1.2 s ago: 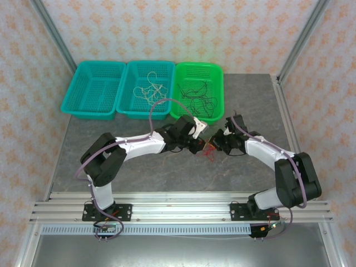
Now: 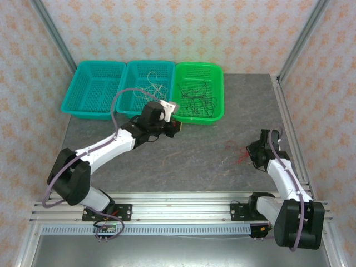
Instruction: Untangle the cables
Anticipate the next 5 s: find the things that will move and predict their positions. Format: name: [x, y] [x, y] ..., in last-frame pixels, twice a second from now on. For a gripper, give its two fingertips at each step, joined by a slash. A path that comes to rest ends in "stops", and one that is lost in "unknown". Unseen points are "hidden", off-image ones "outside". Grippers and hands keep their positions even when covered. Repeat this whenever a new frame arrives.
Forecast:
thin red cable: [235, 150] [226, 150] [213, 148] [212, 149] [214, 147] hidden hidden hidden [102, 93] [99, 94] [98, 95]
red cable: [243, 155] [233, 152] [221, 147] [218, 147] [219, 145] [222, 144] [226, 143] [231, 142] stops
robot's left gripper: [181, 125]/[181, 125] [191, 132]/[194, 135] [197, 138]/[205, 145] [200, 145]/[206, 155] [206, 149]/[210, 158] [205, 142]/[205, 143] [194, 137]/[194, 137] [133, 61]/[133, 61] [96, 79]/[102, 77] [94, 78]/[112, 69] [184, 122]/[201, 128]
robot's right gripper: [251, 151]/[252, 152] [234, 144]/[234, 144] [218, 135]/[218, 135] [213, 133]/[213, 133] [213, 131]/[213, 131] [233, 131]/[237, 135] [245, 145]/[248, 150] [242, 141]/[245, 147] [242, 140]/[246, 146] stops

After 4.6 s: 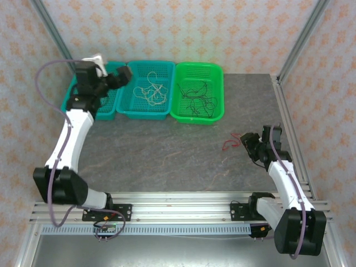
red cable: [232, 142] [233, 141] [234, 141] [234, 140] [231, 133] [200, 107] [128, 62] hidden hidden [109, 90] [109, 90]
robot's left gripper: [108, 76]/[127, 70] [196, 133]/[213, 141] [214, 143]/[227, 152] [220, 144]/[224, 147] [216, 150]/[216, 150] [203, 113]/[203, 113] [129, 75]/[129, 75] [108, 85]/[113, 82] [116, 85]/[125, 82] [111, 130]/[132, 128] [101, 130]/[120, 126]
robot's right gripper: [243, 139]/[247, 146] [244, 138]/[248, 146] [245, 137]/[249, 145] [245, 137]/[249, 146] [245, 137]/[249, 146] [233, 112]/[236, 119] [202, 108]/[208, 114] [204, 110]/[210, 115] [228, 110]/[238, 118] [247, 124]/[265, 132] [246, 125]/[264, 131]

